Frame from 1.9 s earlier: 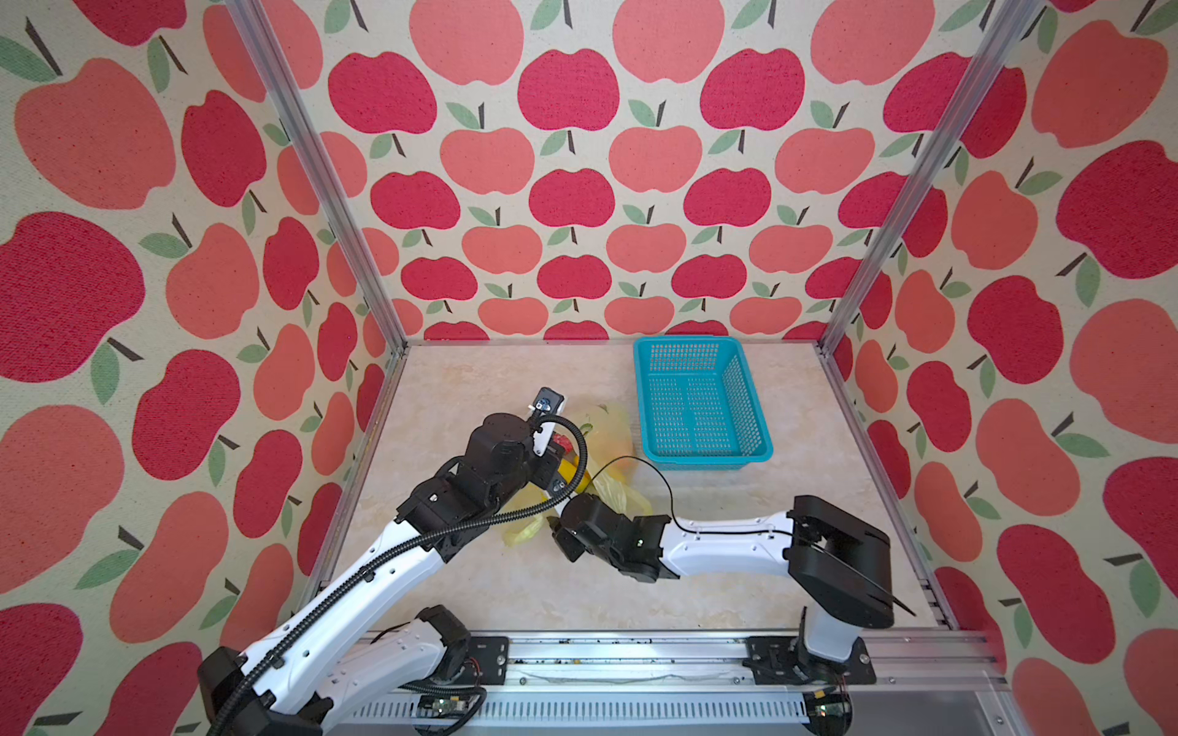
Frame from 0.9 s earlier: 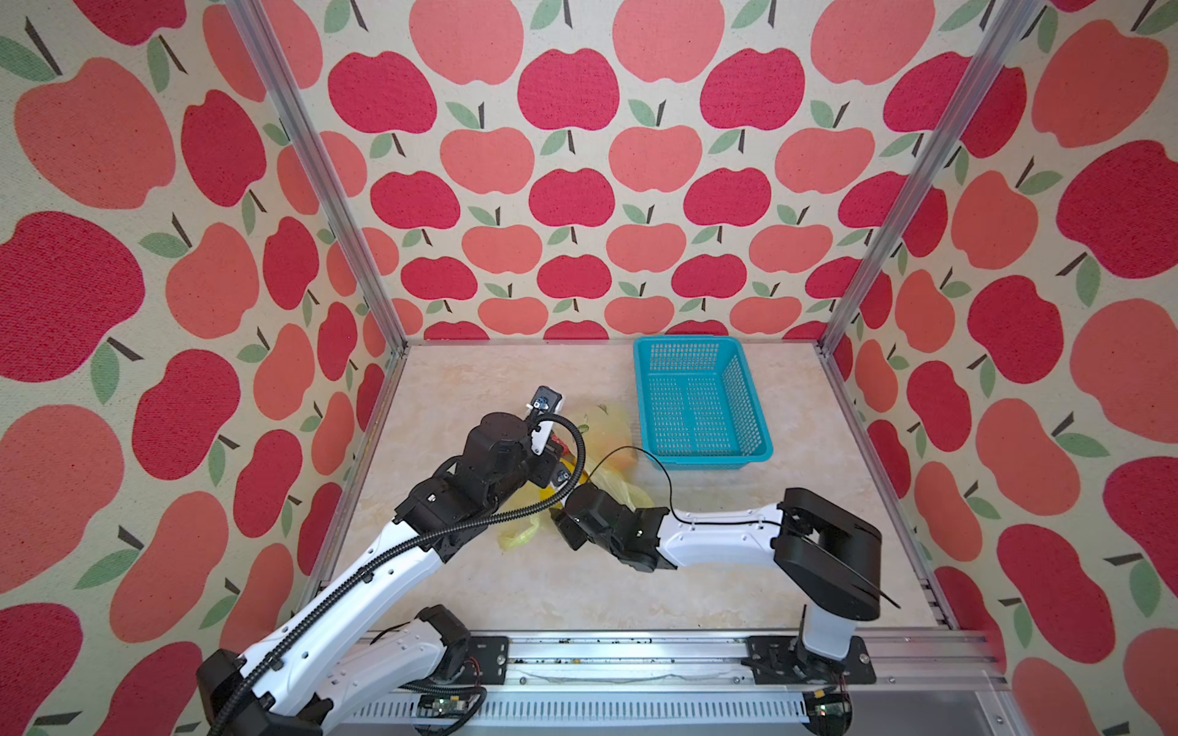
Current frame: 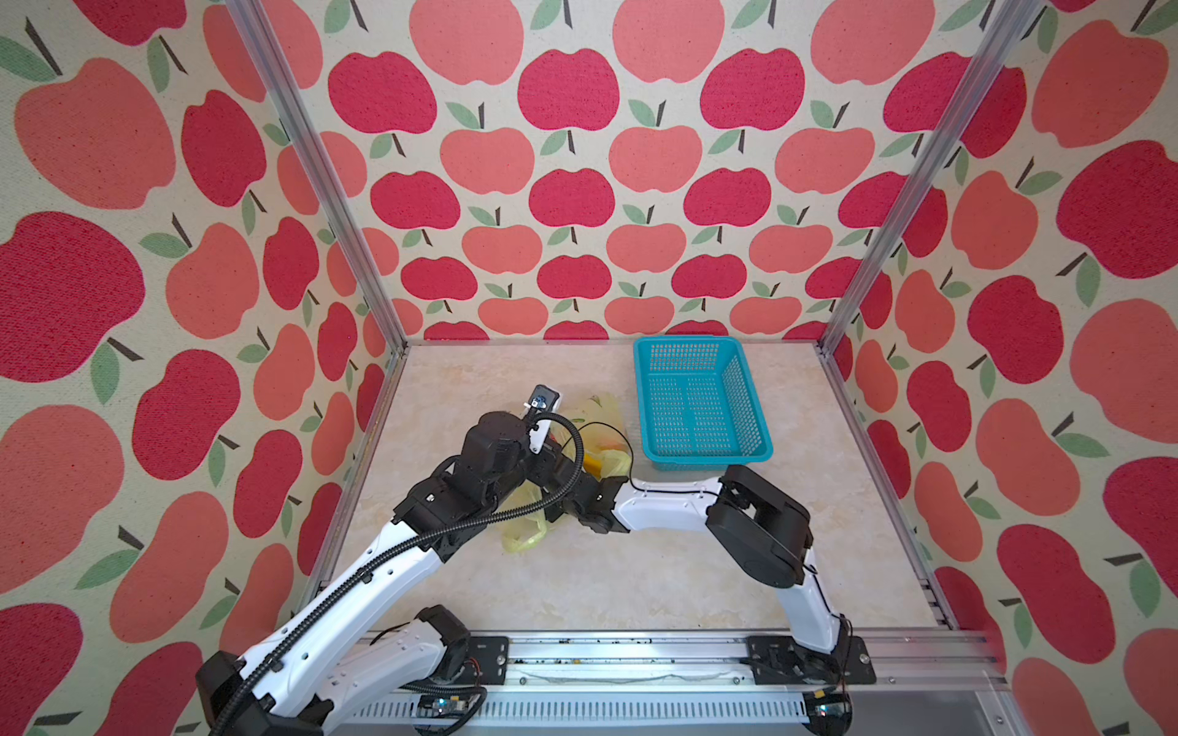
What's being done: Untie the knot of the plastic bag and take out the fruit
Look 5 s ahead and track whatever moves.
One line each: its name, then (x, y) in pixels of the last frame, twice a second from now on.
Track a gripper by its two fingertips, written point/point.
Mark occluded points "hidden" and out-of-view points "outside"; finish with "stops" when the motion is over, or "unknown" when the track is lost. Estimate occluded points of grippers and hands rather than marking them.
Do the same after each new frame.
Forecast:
plump yellow fruit: hidden hidden hidden hidden hidden (553, 485) (590, 485) (662, 451) (716, 422) (686, 411) (676, 411)
robot's right gripper: (528, 496)/(557, 471) (537, 484)/(557, 466) (528, 481)/(557, 455) (530, 475)/(540, 466) (549, 480)/(556, 474) (549, 492)/(555, 485) (601, 493)/(608, 485) (714, 429)/(723, 426) (720, 427)/(729, 427) (687, 406)/(695, 405) (679, 412)/(686, 411)

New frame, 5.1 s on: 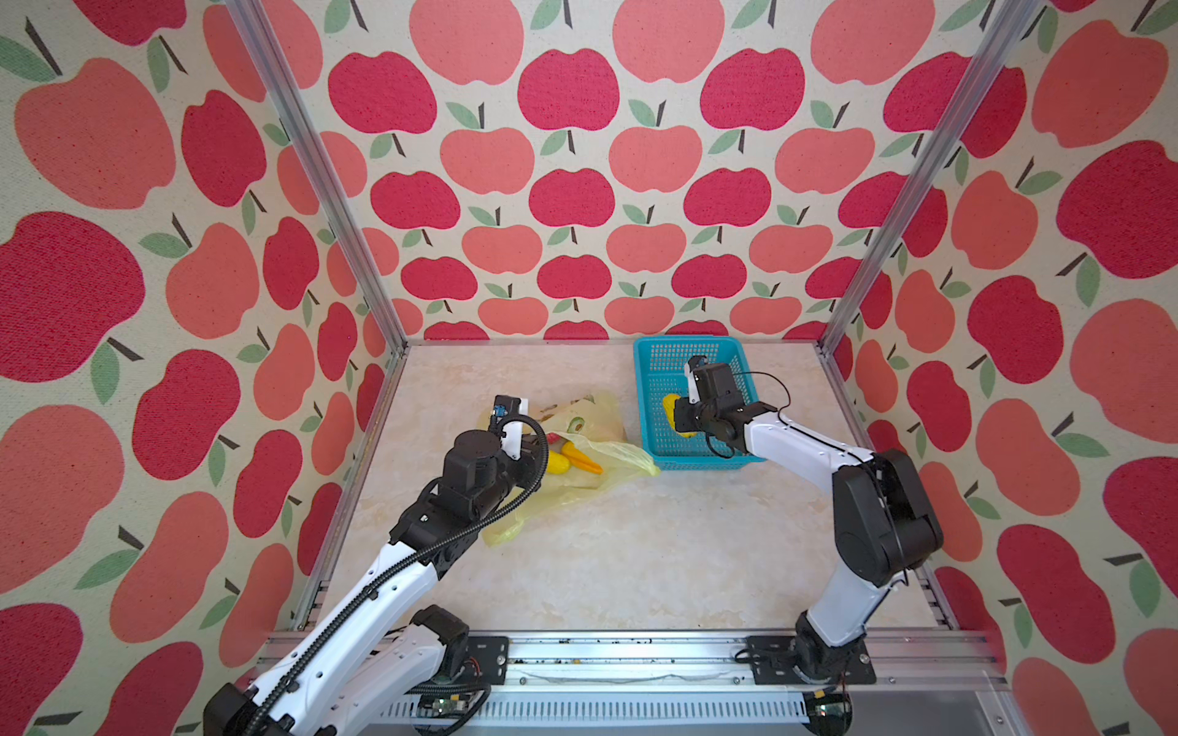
robot's right gripper: (678, 411)/(685, 410) (666, 398)/(673, 398) (655, 394)/(681, 395) (666, 397)/(701, 390) (622, 456)/(649, 432) (543, 505)/(554, 489) (557, 473)/(567, 465) (539, 470)/(558, 455) (529, 468)/(556, 446) (539, 477)/(548, 468) (554, 488)/(562, 479)

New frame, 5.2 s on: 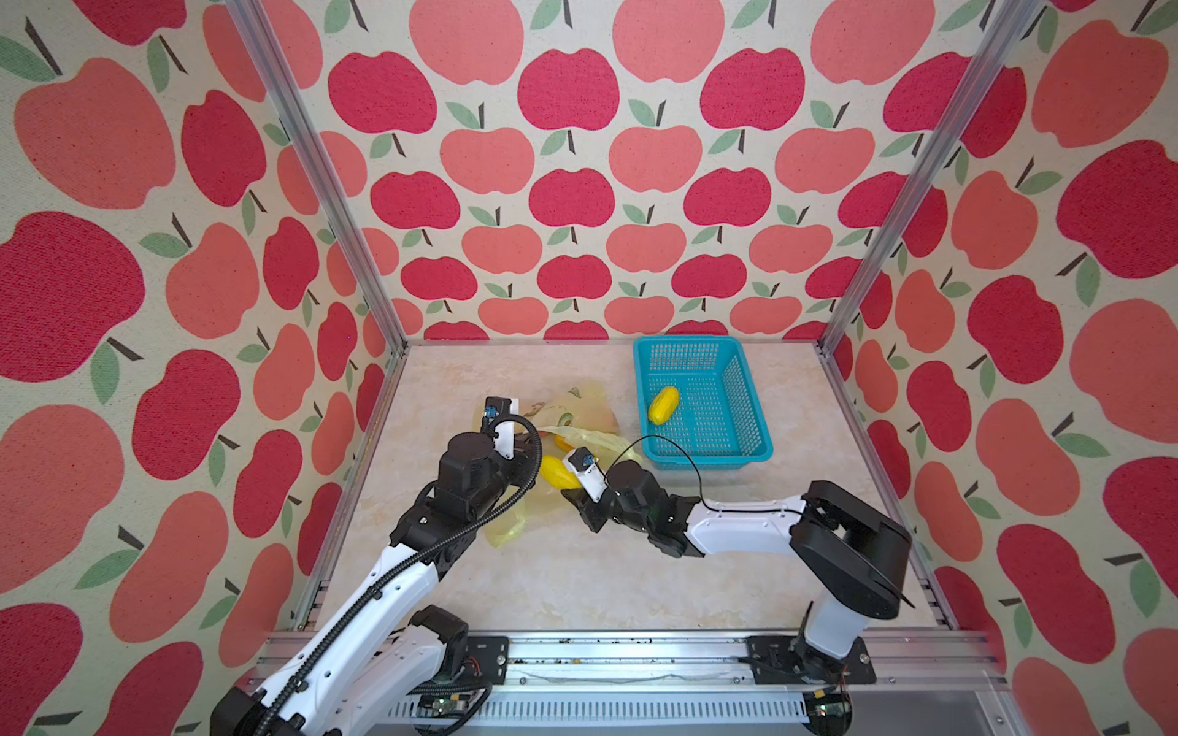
elongated yellow fruit: (560, 473) (638, 439) (723, 399) (723, 407) (699, 390) (690, 401) stops
robot's right gripper: (563, 492)/(571, 483) (616, 459)/(625, 449) (729, 416)/(740, 418) (716, 423)/(725, 426) (694, 404)/(703, 406) (686, 409)/(702, 411) (681, 394)/(720, 398) (704, 400)/(740, 410) (660, 420)/(696, 407) (556, 488)/(569, 466) (547, 493)/(556, 478)

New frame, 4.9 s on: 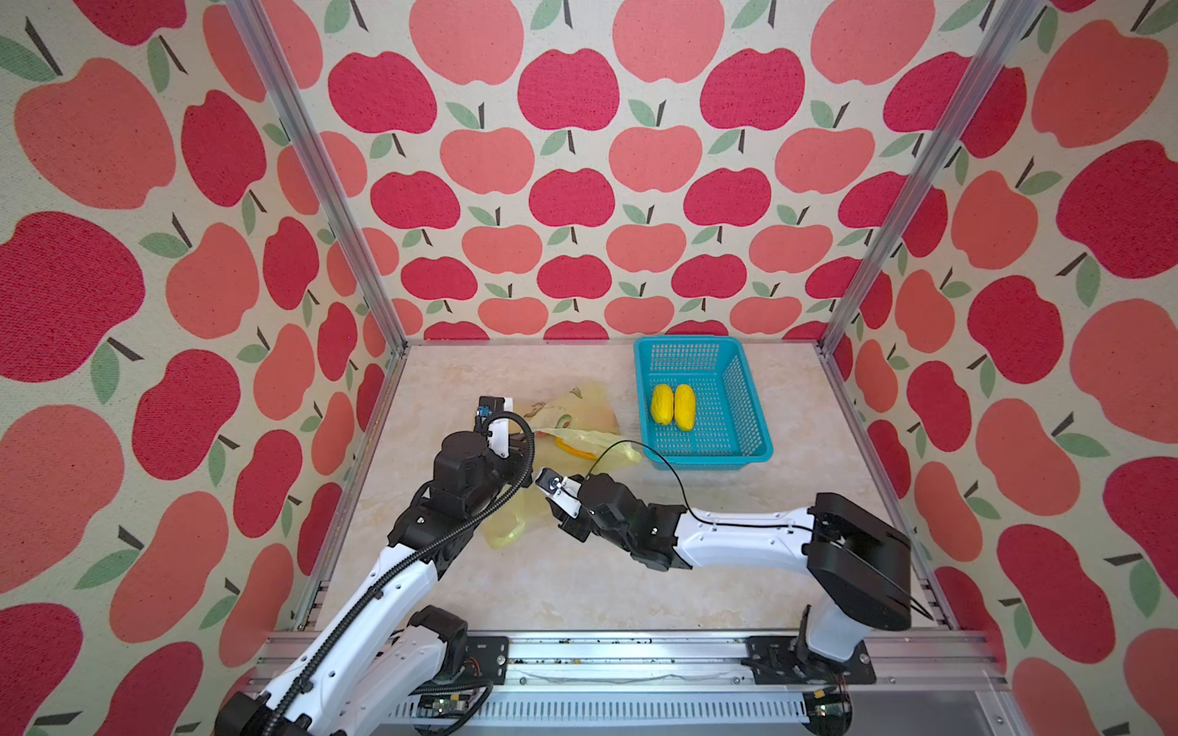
ridged orange-yellow fruit: (574, 445) (574, 447) hidden hidden hidden hidden (567, 466) (616, 445) (692, 401) (728, 383) (717, 389)
robot's right gripper: (549, 498)/(558, 482) (551, 477)/(559, 466) (561, 462)/(570, 449) (563, 468)/(581, 438) (561, 457)/(577, 428) (571, 461)/(579, 445) (570, 473)/(578, 458) (603, 458)/(614, 443) (692, 400)/(707, 395) (725, 386)/(739, 386) (709, 382)/(722, 382)

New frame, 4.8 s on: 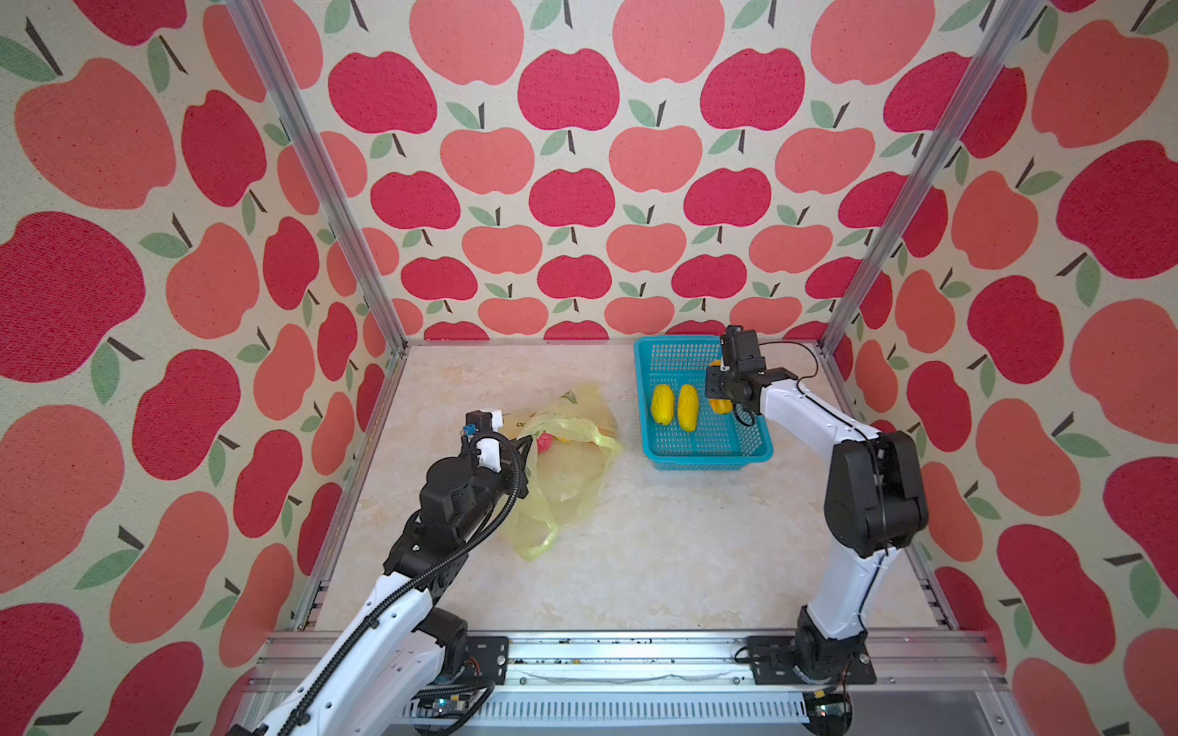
robot's right gripper: (715, 380)/(728, 381) (712, 386)/(725, 386) (704, 391)/(735, 392) (703, 383)/(739, 382) (611, 445)/(636, 422) (552, 497)/(565, 474) (539, 495)/(550, 480) (546, 483)/(558, 471) (537, 493)/(557, 474) (514, 501)/(542, 472) (485, 506)/(508, 474)

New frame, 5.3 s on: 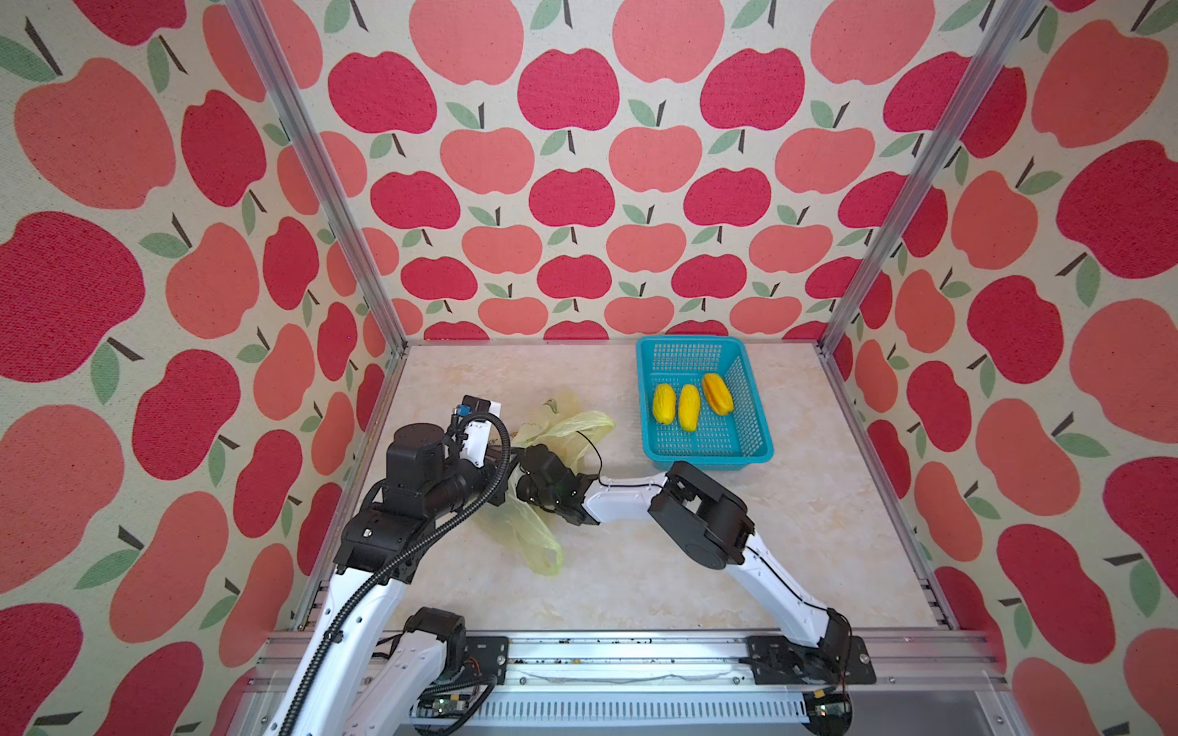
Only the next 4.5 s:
round green fruit: hidden (526, 486) (536, 491) (563, 477) (644, 440) hidden hidden hidden (725, 427) hidden
robot's right gripper: (473, 504)/(497, 475) (492, 500)/(507, 483) (527, 506)/(541, 487) (551, 492)/(566, 469) (628, 448)/(650, 430) (695, 422)/(720, 421) (704, 415)/(728, 416) (707, 418)/(736, 421) (710, 408)/(751, 413) (623, 443)/(646, 423)

